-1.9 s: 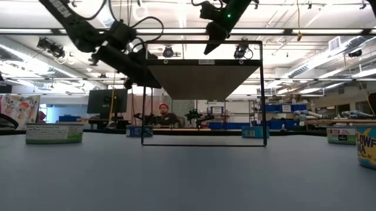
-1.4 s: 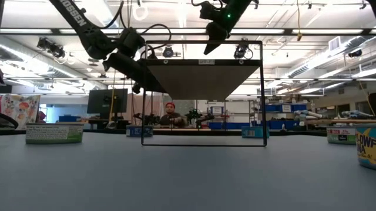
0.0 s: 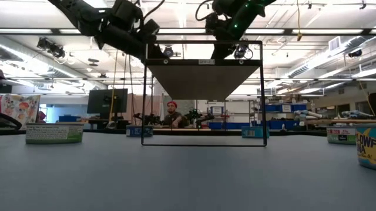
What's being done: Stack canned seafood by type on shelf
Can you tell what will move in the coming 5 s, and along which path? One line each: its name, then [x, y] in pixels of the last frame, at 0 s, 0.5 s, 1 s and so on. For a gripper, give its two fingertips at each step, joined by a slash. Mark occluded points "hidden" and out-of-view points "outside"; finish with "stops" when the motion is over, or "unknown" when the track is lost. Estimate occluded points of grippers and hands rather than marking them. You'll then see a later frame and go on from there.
teal seafood can: [256, 132] [256, 132] [256, 132] [256, 132] [256, 132] [256, 132] [256, 132] [256, 132] [256, 132] [258, 133] [273, 133]
robot's left gripper: [176, 65]/[176, 65] [175, 70]/[175, 70] [173, 73]/[173, 73] [178, 54]/[178, 54] [184, 25]/[184, 24] outside outside outside outside outside outside
robot's right gripper: [208, 67]/[208, 67] [210, 81]/[210, 81] [209, 80]/[209, 80] [211, 65]/[211, 65] [225, 47]/[225, 47] [254, 15]/[254, 15] [290, 49]/[290, 49] [271, 81]/[271, 81] [258, 109]/[258, 109] [266, 129]/[266, 129] [296, 126]/[296, 126]

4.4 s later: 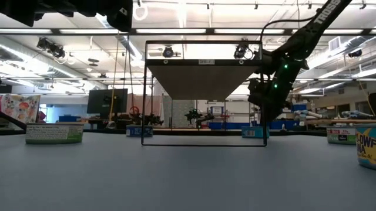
teal seafood can: [256, 132] [270, 133] [285, 133] [299, 134] [316, 135] [339, 138] [344, 138] [340, 138] [327, 121] [280, 96] [261, 98]
green and pink tuna can: [350, 135] [350, 135] [350, 135] [350, 135] [354, 135] hidden hidden hidden [357, 134] stops
robot's right gripper: [262, 128]/[262, 128] [294, 126]/[294, 126] [289, 120]/[289, 120] [305, 132]/[305, 132] [325, 134]/[325, 134] [341, 114]/[341, 114] outside/[375, 126] [373, 143]/[358, 135] [355, 101]/[355, 101] [292, 54]/[292, 54] [277, 70]/[277, 70]

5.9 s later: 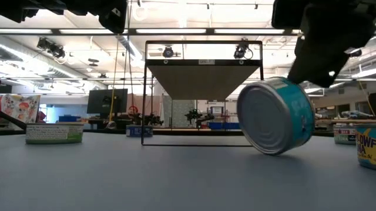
teal seafood can: [276, 116] [288, 118] [288, 118] [289, 118] [289, 118] [282, 118] [276, 118] [274, 118] [272, 118] [269, 118] [237, 34]
robot's right gripper: [292, 79]/[291, 83] [288, 26]/[281, 63] [309, 54]/[307, 65] [296, 87]/[296, 87] [301, 114]/[301, 114] [265, 121]/[265, 121] [283, 93]/[281, 94] [286, 65]/[284, 77] [282, 96]/[281, 96] [281, 101]/[278, 101] [253, 8]/[244, 17]

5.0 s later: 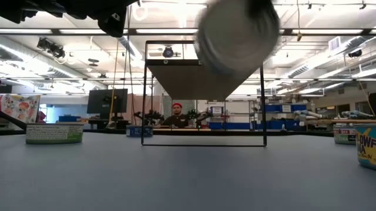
teal seafood can: [237, 34] [213, 15] [205, 38] [207, 59] [208, 64] [208, 63] [209, 66] hidden hidden hidden hidden
robot's left gripper: outside outside outside outside outside [140, 1]/[140, 1] [140, 2]/[140, 1] [139, 4]/[139, 4] [139, 4]/[139, 4] outside outside
robot's right gripper: [253, 8]/[244, 17] outside [211, 36]/[210, 29] [211, 62]/[209, 56] [212, 67]/[209, 56] [214, 62]/[210, 50] [217, 69]/[215, 59] [219, 70]/[218, 61] [225, 54]/[226, 53] [226, 66]/[226, 65] [222, 68]/[222, 68]

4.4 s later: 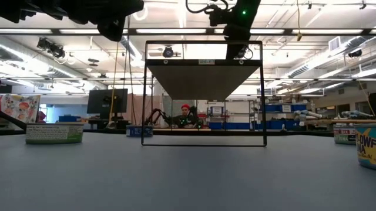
robot's left gripper: [140, 3]/[140, 3] outside outside [139, 9]/[139, 8] [138, 8]/[138, 8] [121, 14]/[120, 13] [102, 28]/[102, 27] [73, 46]/[72, 46] [57, 76]/[53, 75] [52, 110]/[44, 111] [53, 127]/[45, 131]
robot's right gripper: [226, 64]/[226, 64] [222, 67]/[222, 67] [222, 63]/[222, 63] [225, 51]/[225, 51] [259, 30]/[259, 30] [292, 33]/[292, 33] [321, 21]/[321, 21] [324, 34]/[322, 35] [341, 72]/[336, 74] [343, 60]/[337, 64] [333, 57]/[328, 60]

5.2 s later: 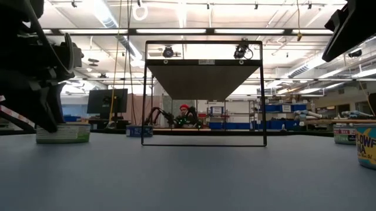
green and white seafood can: [63, 133] [60, 131] [67, 113] [78, 95] [89, 93] [96, 92] [102, 89] [106, 66] [125, 28] [165, 2] [204, 7]
robot's left gripper: [60, 128]/[53, 133] [56, 123]/[55, 123] [66, 84]/[66, 84] [83, 53]/[83, 53] [94, 54]/[94, 54] [103, 56]/[103, 56] [112, 45]/[112, 45] [122, 33]/[117, 24] outside outside outside
robot's right gripper: [333, 57]/[328, 60] [328, 46]/[322, 51] outside/[287, 1] [230, 52]/[226, 57] [144, 50]/[153, 48] [111, 86]/[119, 65] [115, 87]/[119, 76] [120, 71]/[123, 63] [129, 26]/[131, 20] outside [215, 25]/[213, 16]

